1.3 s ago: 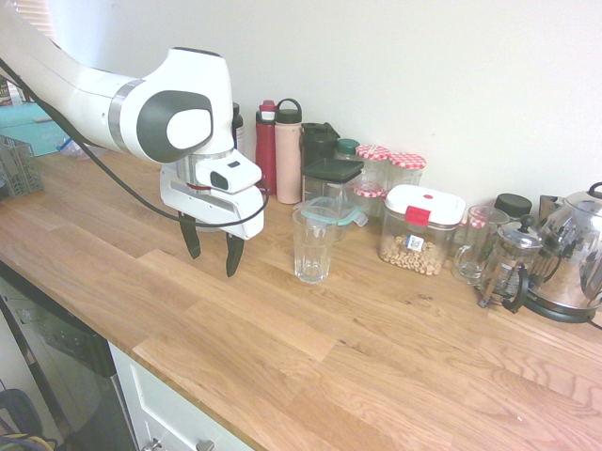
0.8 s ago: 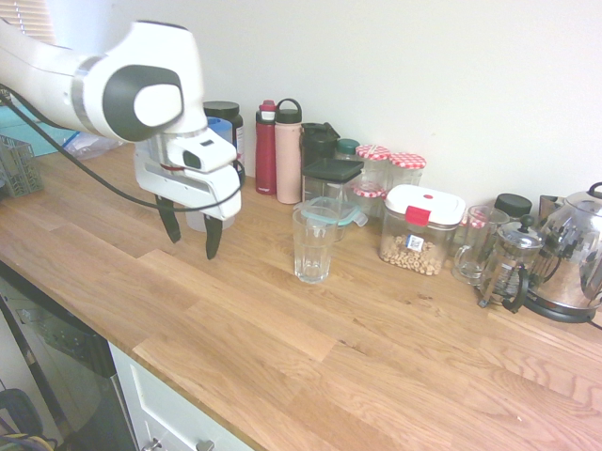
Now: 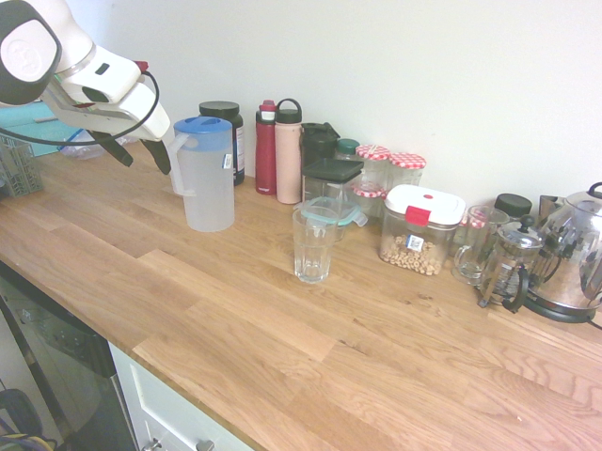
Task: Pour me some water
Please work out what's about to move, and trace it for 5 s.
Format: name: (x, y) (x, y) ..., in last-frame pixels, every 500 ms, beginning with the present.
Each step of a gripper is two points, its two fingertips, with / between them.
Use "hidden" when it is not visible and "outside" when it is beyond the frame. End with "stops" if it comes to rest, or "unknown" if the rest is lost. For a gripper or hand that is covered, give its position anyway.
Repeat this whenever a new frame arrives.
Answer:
translucent pitcher with blue lid: (204, 175) (204, 175) (204, 175) (207, 174) (200, 185) (194, 195) (193, 209) (223, 249) (280, 251) (340, 249) (361, 244)
gripper: (178, 164)/(145, 157) (198, 153)/(168, 147) (206, 154)/(181, 150) (203, 158)/(189, 156) (199, 158)/(196, 157) (185, 156)/(182, 156) (185, 186)/(181, 186) (217, 226)/(212, 226) (326, 271)/(321, 271) (365, 218)/(361, 219) (369, 187)/(365, 189)

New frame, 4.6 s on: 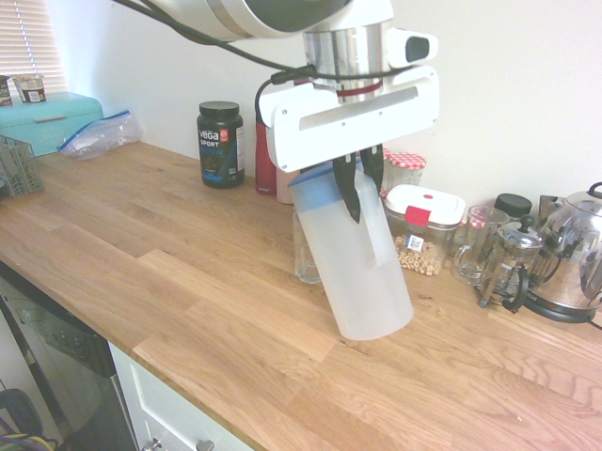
translucent pitcher with blue lid: (352, 249) (364, 243) (372, 237) (376, 237) (377, 240) (378, 244) (351, 246) (316, 248) (226, 217) (190, 192) (192, 180)
gripper: (367, 209)/(363, 211) (368, 185)/(364, 187) (371, 178)/(368, 181) (376, 179)/(374, 181) (399, 174)/(395, 176) (410, 209)/(406, 210) (394, 232)/(389, 233) (323, 234)/(318, 233) (214, 204)/(211, 203) (169, 176)/(167, 175) (181, 160)/(179, 160)

